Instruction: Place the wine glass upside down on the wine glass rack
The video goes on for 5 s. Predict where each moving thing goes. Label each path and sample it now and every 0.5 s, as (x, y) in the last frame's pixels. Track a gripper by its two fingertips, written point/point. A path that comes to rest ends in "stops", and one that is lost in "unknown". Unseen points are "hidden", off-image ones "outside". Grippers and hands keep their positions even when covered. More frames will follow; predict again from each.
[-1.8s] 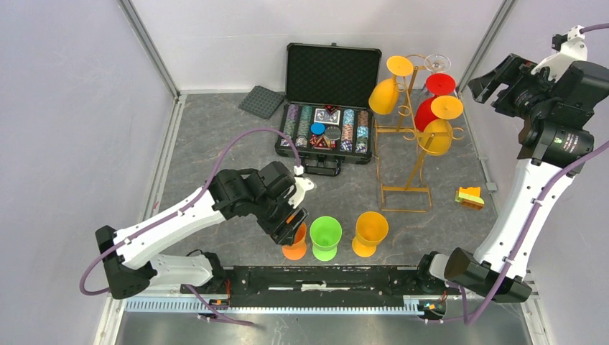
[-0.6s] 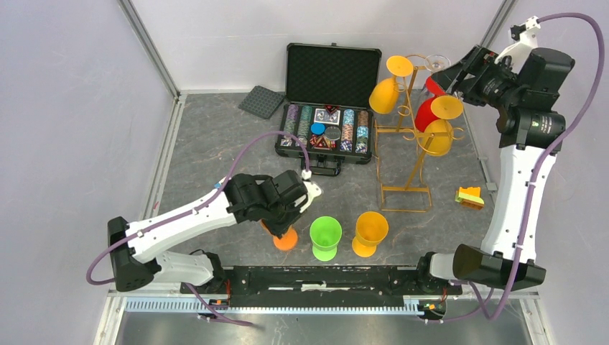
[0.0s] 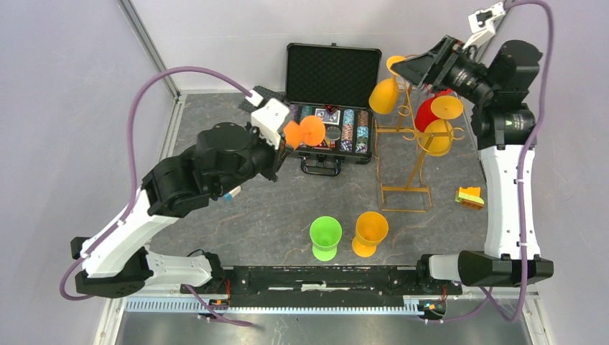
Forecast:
orange plastic wine glass: (299, 133) (301, 117) (301, 115) (326, 103) (334, 118) (305, 168) (292, 186) (302, 181) (319, 170) (319, 170) (311, 166)
robot's left gripper: (292, 147)/(292, 147) (300, 133)/(300, 133) (290, 128)/(308, 141) (281, 142)/(307, 156) (273, 148)/(296, 146) (270, 139)/(286, 126) (270, 133)/(285, 120) (275, 142)/(287, 129) (303, 155)/(309, 145) (320, 151)/(320, 150) (320, 150)/(320, 150)
robot's right gripper: (393, 65)/(406, 67) (330, 104)/(337, 104) (321, 109)/(321, 109) (369, 72)/(369, 72) (375, 79)/(375, 79) (324, 133)/(324, 133) (300, 149)/(300, 149) (314, 169)/(314, 169) (315, 160)/(315, 160) (313, 163)/(313, 163) (314, 171)/(317, 155)

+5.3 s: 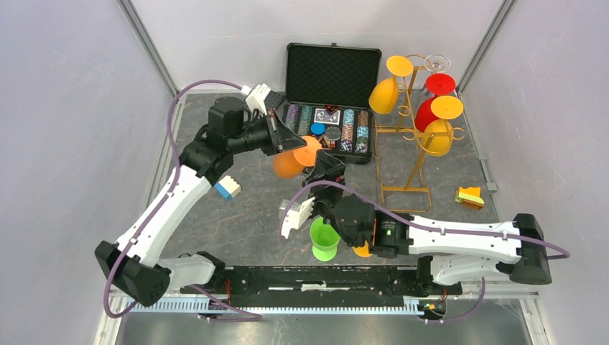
orange plastic wine glass: (294, 159) (270, 149) (286, 150) (325, 149) (360, 129) (374, 113) (385, 106) (390, 105) (394, 103) (396, 105) (394, 108)
robot's left gripper: (306, 142)/(306, 142) (280, 140)/(280, 140) (295, 135)/(295, 135) (334, 131)/(334, 131) (364, 92)/(364, 92) (375, 78)/(375, 78) (386, 76)/(386, 76) (389, 80)/(389, 80) (393, 74)/(393, 74) (397, 78)/(397, 78) (393, 83)/(393, 83)
robot's right gripper: (313, 175)/(317, 150) (308, 137)/(327, 106) (333, 106)/(354, 85) (360, 94)/(389, 77) (365, 97)/(396, 82) (369, 99)/(400, 85) (372, 101)/(404, 87) (371, 101)/(403, 87) (371, 103)/(403, 90) stops

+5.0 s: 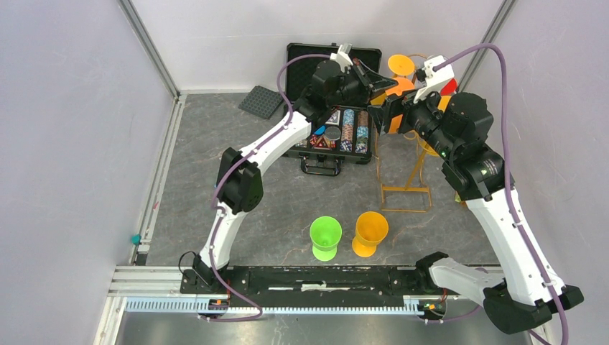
orange plastic wine glass: (395, 109) (376, 103) (382, 103) (391, 106) (396, 108) (395, 105) (382, 95) (387, 99) stops
robot's left gripper: (396, 82)/(396, 82) (378, 77)/(378, 77) (385, 75)/(385, 75) (391, 77)/(391, 77) (397, 79)/(397, 79) (395, 75)/(395, 75) (384, 65)/(384, 65) (392, 70)/(392, 70) stops
robot's right gripper: (371, 105)/(402, 92) (371, 107)/(402, 94) (371, 107)/(403, 94) (371, 107)/(403, 94) (371, 108)/(402, 95) (371, 108)/(402, 96) (378, 103)/(411, 93) (406, 77)/(446, 73) stops

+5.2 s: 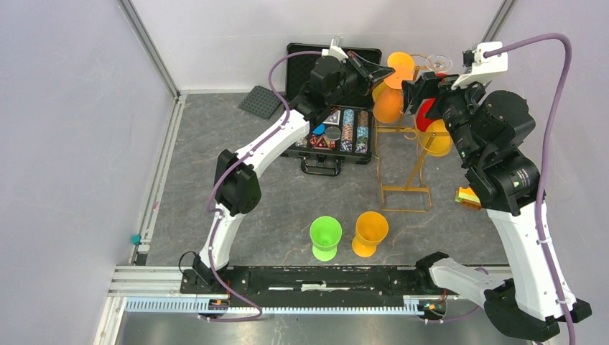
green plastic wine glass: (325, 237) (325, 237) (325, 237) (325, 237) (325, 237) (325, 237) (324, 237) (316, 217) (308, 165) (306, 137) (307, 129)
robot's left gripper: (393, 69)/(393, 69) (399, 75)/(399, 74) (389, 87)/(402, 72) (367, 90)/(390, 85) (319, 170)/(329, 194) (322, 227)/(315, 254) (324, 249)/(319, 261) (320, 234)/(320, 234) (305, 162)/(305, 162) (305, 144)/(305, 144) (309, 140)/(309, 140)
robot's right gripper: (406, 80)/(445, 75) (402, 83)/(441, 78) (402, 87)/(440, 82) (399, 89)/(437, 85) (393, 93)/(429, 88) (378, 101)/(411, 95) (377, 102)/(409, 96) (369, 106)/(400, 98) (339, 119)/(355, 112) (333, 129)/(344, 125) (336, 126)/(336, 126)

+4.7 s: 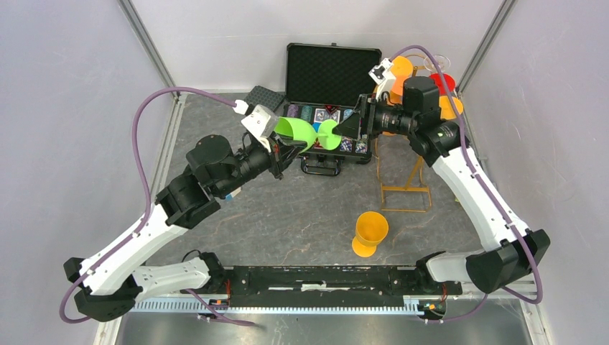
green plastic wine glass: (305, 132) (310, 126) (339, 111) (329, 142) (323, 163) (323, 160) (327, 155) (336, 146) (344, 136) (359, 128) (384, 122)
robot's left gripper: (306, 141)/(306, 141) (301, 136)/(314, 146) (272, 150)/(294, 158) (266, 140)/(287, 137) (303, 153)/(311, 145) (320, 153)/(323, 150) (322, 153)/(322, 153) (308, 153)/(308, 153) (324, 143)/(324, 143) (362, 114)/(362, 114) (385, 105)/(385, 105)
robot's right gripper: (333, 130)/(342, 127) (342, 113)/(342, 113) (383, 87)/(383, 87) (344, 132)/(344, 132) (334, 152)/(334, 152) (329, 154)/(329, 154) (326, 164)/(331, 147) (317, 124)/(341, 95) (360, 86)/(389, 69) (382, 82)/(403, 75) (387, 86)/(409, 78)

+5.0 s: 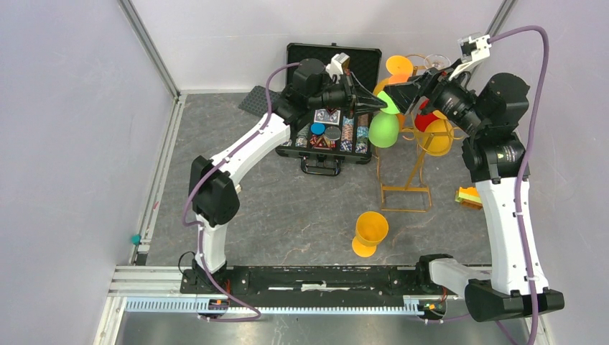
green plastic wine glass: (384, 122) (392, 125) (397, 126) (395, 132) stops
robot's left gripper: (387, 105)/(387, 105) (397, 106)/(397, 106) (399, 108)/(399, 108) (399, 116)/(401, 114) (385, 135)/(393, 125) (367, 174)/(375, 183) (371, 235)/(367, 258) (376, 242)/(373, 258) (381, 229)/(378, 251) (387, 234)/(386, 245) (382, 223)/(381, 243)
robot's right gripper: (387, 85)/(409, 78) (387, 87)/(409, 80) (388, 88)/(410, 81) (387, 92)/(409, 85) (388, 92)/(410, 85) (387, 93)/(410, 86) (387, 93)/(409, 87) stops

